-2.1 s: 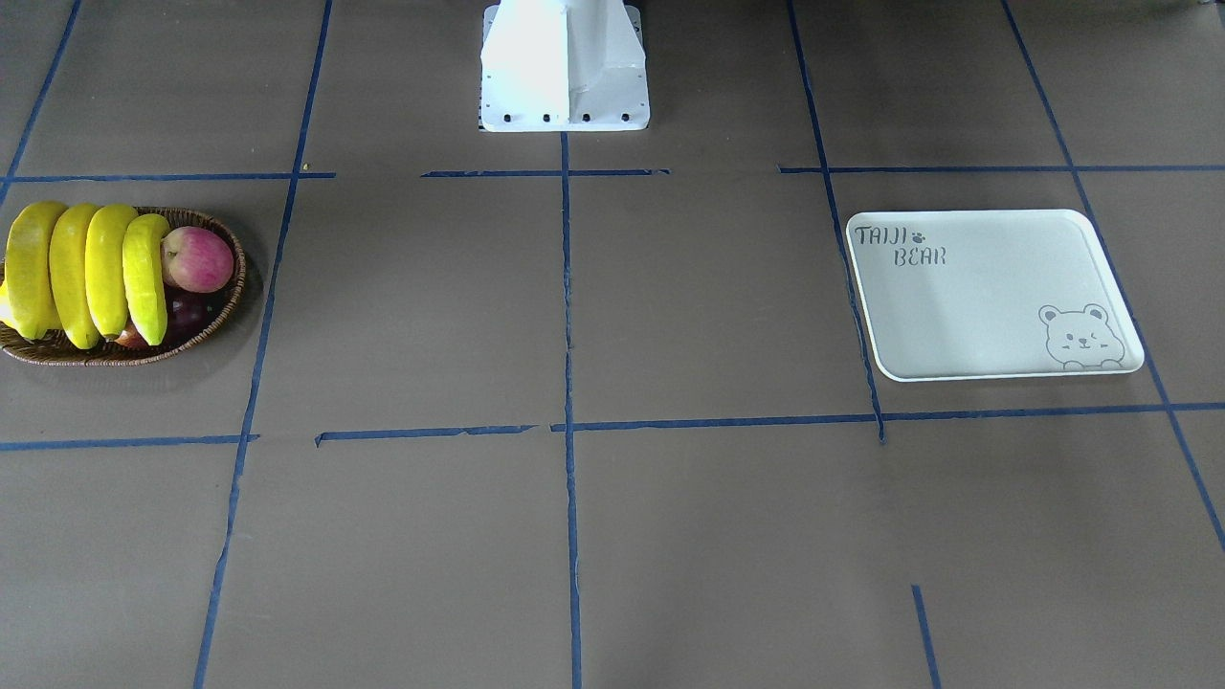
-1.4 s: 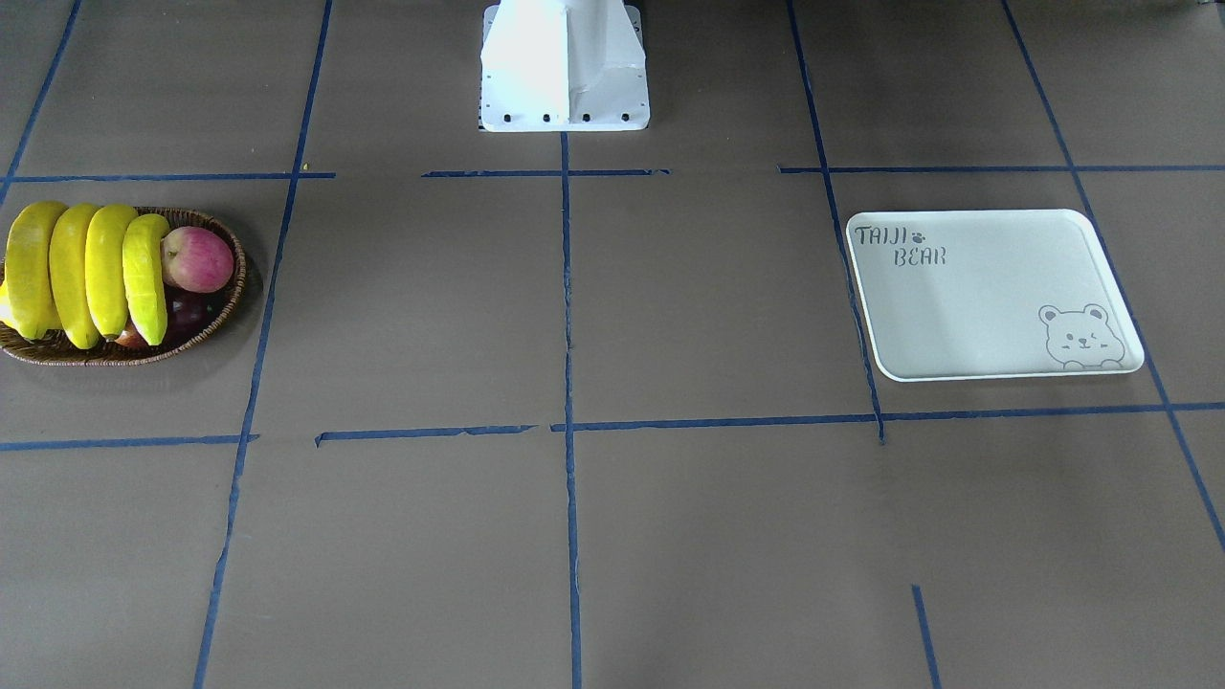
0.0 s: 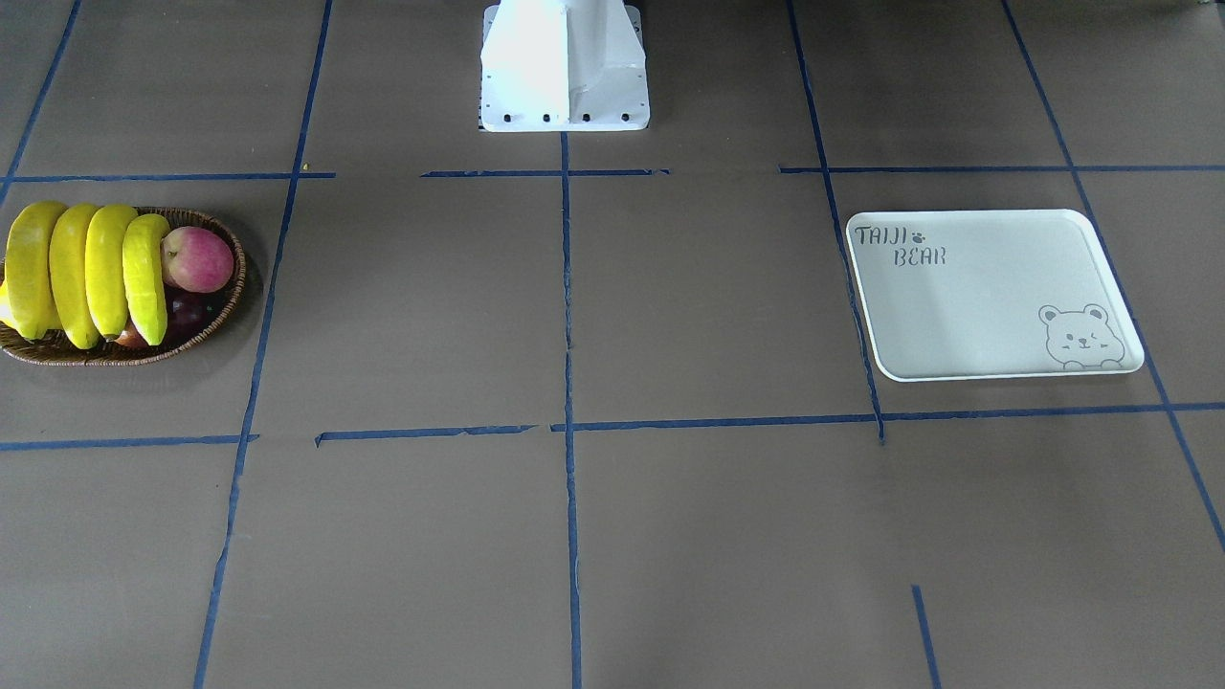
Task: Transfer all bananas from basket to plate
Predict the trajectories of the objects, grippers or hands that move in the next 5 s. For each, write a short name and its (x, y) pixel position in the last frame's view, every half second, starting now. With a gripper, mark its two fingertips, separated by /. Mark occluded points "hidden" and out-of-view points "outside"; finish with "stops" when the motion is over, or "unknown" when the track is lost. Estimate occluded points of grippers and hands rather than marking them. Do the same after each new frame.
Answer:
robot's right gripper: outside outside outside outside (24, 199)/outside (45, 214)/outside (49, 217)/outside (55, 222)/outside (51, 226)/outside (37, 229)/(7, 235) outside

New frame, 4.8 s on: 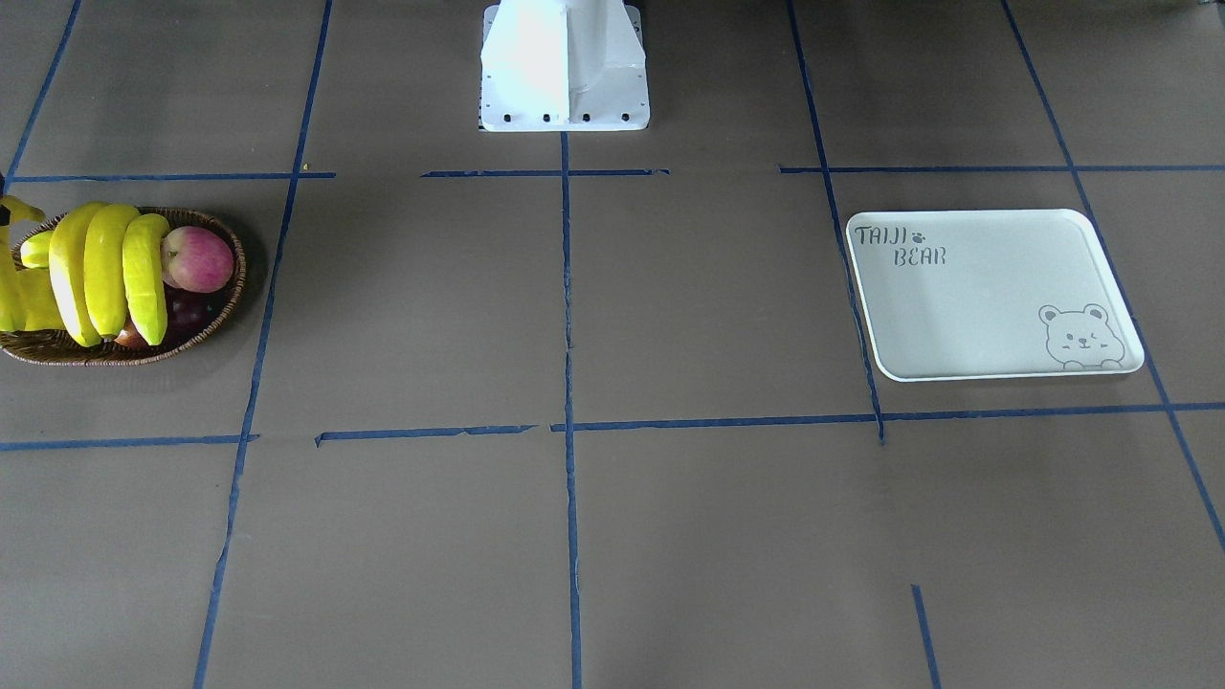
large darker yellow banana: (6, 260) (100, 264) (195, 267) (303, 262) (474, 218) (528, 201) (548, 191) (568, 180) (574, 177) (620, 202) (667, 228)
robot's left gripper: outside outside outside (1220, 244)/(1171, 241) (961, 241)/(918, 236) (727, 201)/(670, 189) (615, 190)/(553, 173) (585, 184)/(528, 169) (566, 189)/(535, 182) (567, 195)/(545, 191) (646, 244)/(625, 246)
robot's right gripper: (8, 221)/outside outside (47, 241)/(13, 252) (334, 205)/(302, 216) (507, 165)/(480, 179) (557, 129)/(531, 147) (569, 116)/(544, 135) (569, 114)/(545, 134) (570, 113)/(545, 133) (579, 87)/(524, 133) (565, 89)/(503, 138)

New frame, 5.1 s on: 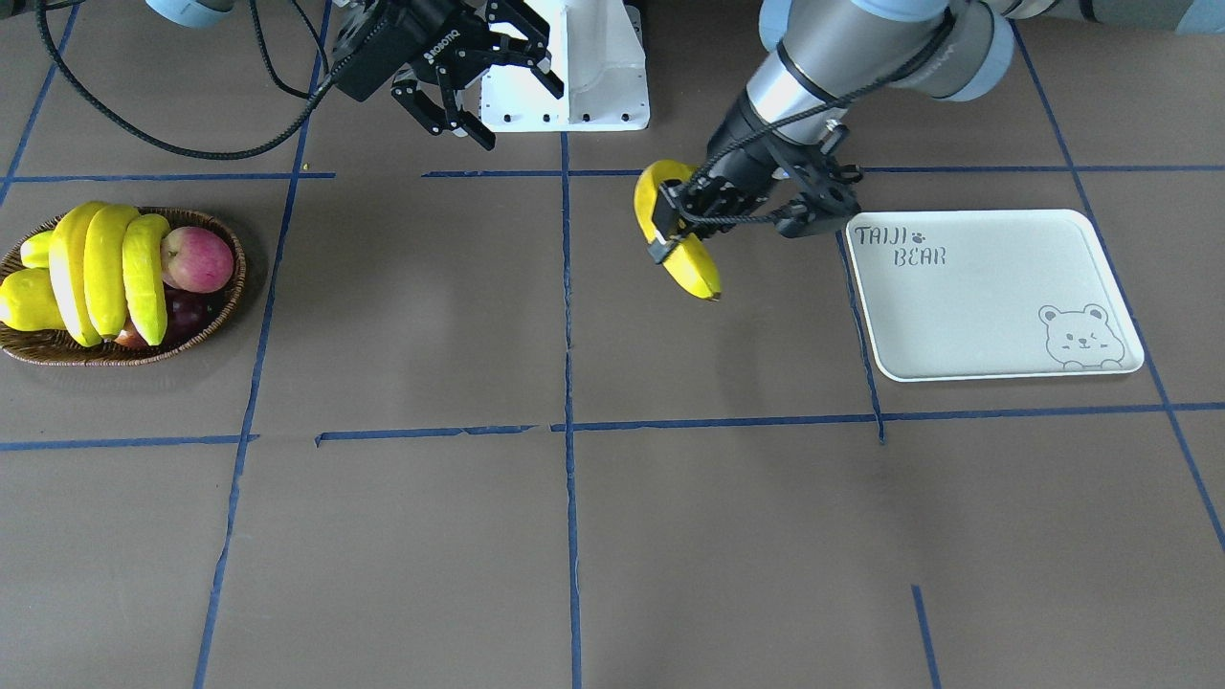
large darker yellow banana: (674, 232) (886, 262) (1039, 286) (1064, 293) (1089, 301) (1083, 302) (1068, 302) (1053, 302) stops
robot's left gripper: (672, 254)/(652, 257) (905, 299)/(885, 304) (1061, 314)/(1040, 319) (1103, 328)/(1083, 333) (1101, 329)/(1084, 336) (1082, 315)/(1066, 322) (1087, 301)/(1048, 313) (1071, 288)/(1024, 297) (989, 284)/(936, 295) (842, 275)/(786, 288) (809, 271)/(753, 283)
robot's right gripper: (559, 93)/(497, 141) (517, 123)/(450, 160) (485, 155)/(417, 184) (458, 182)/(388, 205) (453, 185)/(382, 208) (449, 187)/(378, 209) (445, 190)/(374, 210) (356, 202)/(282, 218) (227, 194)/(151, 212) (152, 193)/(76, 209) (128, 221)/(63, 234)

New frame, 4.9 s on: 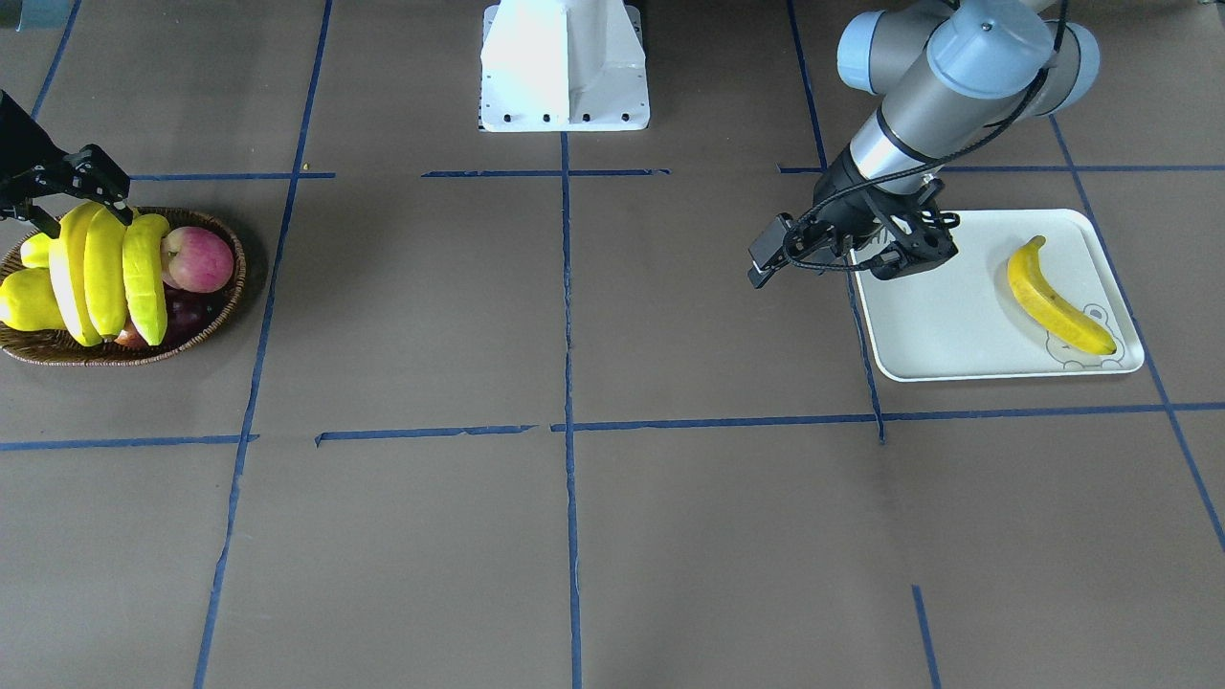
bright yellow banana: (107, 266) (107, 266) (107, 267) (106, 267) (92, 261) (54, 241) (15, 220) (133, 233) (285, 247) (399, 211) (512, 176)
robot's left gripper: (810, 271)/(754, 283) (809, 272)/(753, 283) (809, 272)/(753, 283) (810, 272)/(754, 283) (811, 271)/(755, 283) (809, 271)/(754, 282) (807, 271)/(751, 282) (799, 269)/(743, 279) (755, 264)/(703, 265) (697, 241)/(647, 232) (601, 185)/(546, 166)
robot's right gripper: (130, 219)/(61, 233) (125, 221)/(62, 234) (128, 223)/(70, 234) (130, 226)/(77, 236) (124, 228)/(90, 235) (103, 224)/(74, 230) (26, 198)/outside (32, 179)/(6, 191) (330, 198)/(307, 210) (507, 142)/(486, 157) (555, 106)/(533, 125)

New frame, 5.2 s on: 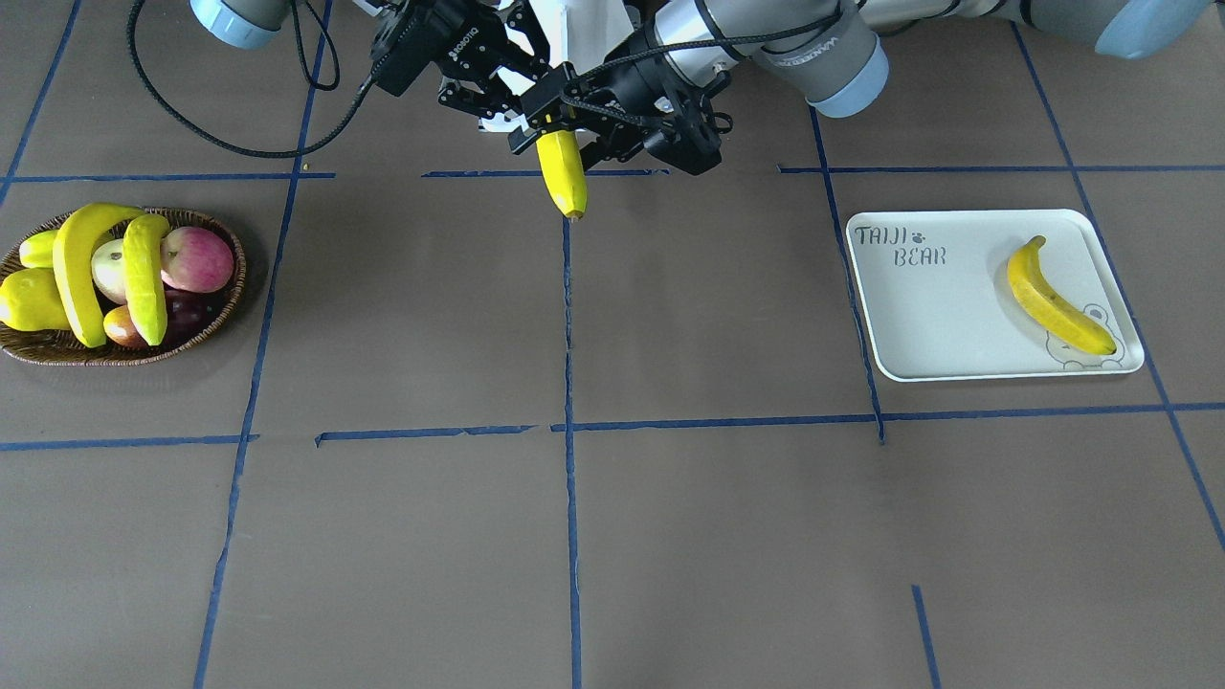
bright yellow banana: (561, 161) (564, 162) (568, 164) (618, 194) (697, 223) (835, 249) (972, 274) (1002, 288) (1006, 299) stops
robot's left gripper: (568, 170)/(512, 149) (555, 172)/(504, 154) (547, 183)/(524, 176) (567, 202)/(545, 197) (713, 275)/(691, 277) (903, 302)/(883, 307) (985, 303)/(965, 310) (1038, 307)/(993, 317) (1055, 289)/(995, 297) (1044, 266)/(985, 274) (1026, 268)/(968, 278)
robot's right gripper: (563, 100)/(542, 120) (565, 98)/(544, 118) (564, 92)/(538, 118) (567, 67)/(514, 119) (500, 88)/(445, 136) (391, 164)/(325, 195) (369, 186)/(298, 214) (362, 189)/(291, 216) (308, 205)/(236, 227) (208, 207)/(133, 222) (173, 232)/(98, 243)

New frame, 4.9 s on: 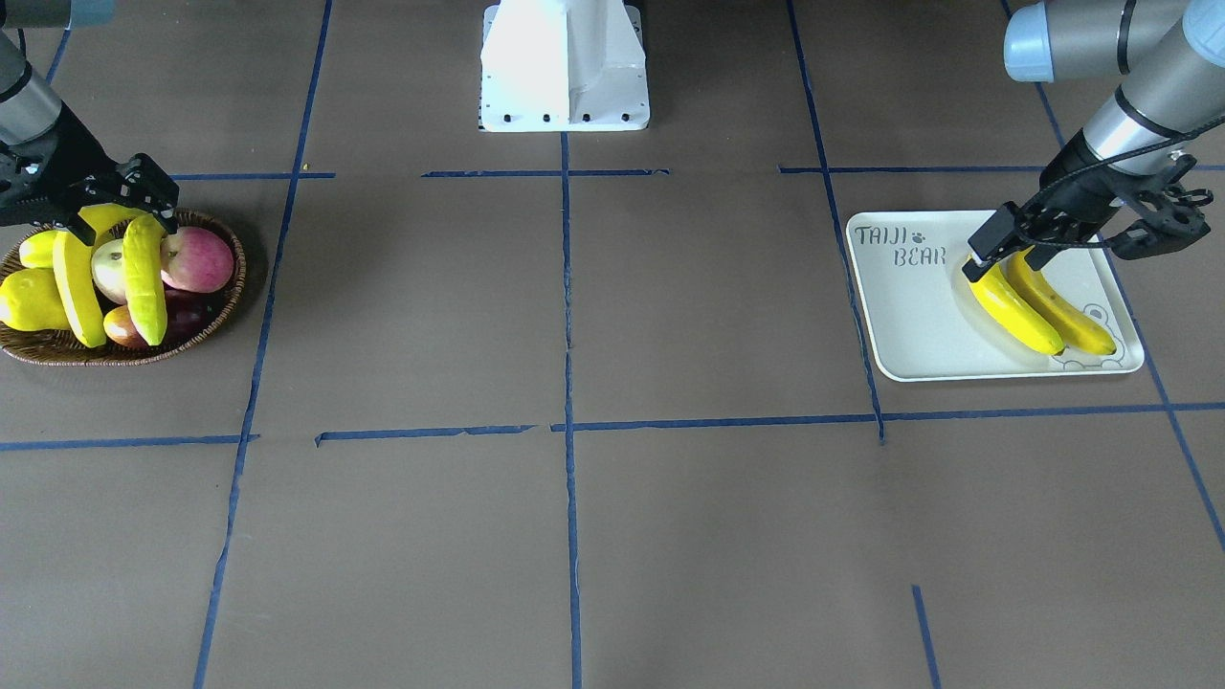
small pale yellow banana: (144, 276) (144, 276) (143, 277) (142, 279) (159, 272) (179, 264) (243, 243) (383, 201) (524, 158) (550, 149) (554, 146)
robot's left gripper: (1027, 268)/(969, 278) (1023, 268)/(966, 278) (1020, 268)/(962, 278) (1018, 267)/(960, 277) (1014, 268)/(957, 278) (1006, 274)/(948, 283) (958, 278)/(899, 284) (823, 266)/(770, 264) (687, 211)/(642, 198) (604, 167)/(555, 149) (569, 175)/(520, 159)
robot's right gripper: (175, 228)/(99, 239) (167, 242)/(93, 251) (173, 241)/(107, 250) (170, 243)/(125, 249) (140, 239)/(111, 244) (138, 217)/(108, 225) (290, 215)/(263, 224) (474, 171)/(450, 182) (561, 119)/(539, 133) (572, 107)/(551, 121) (574, 103)/(552, 117)

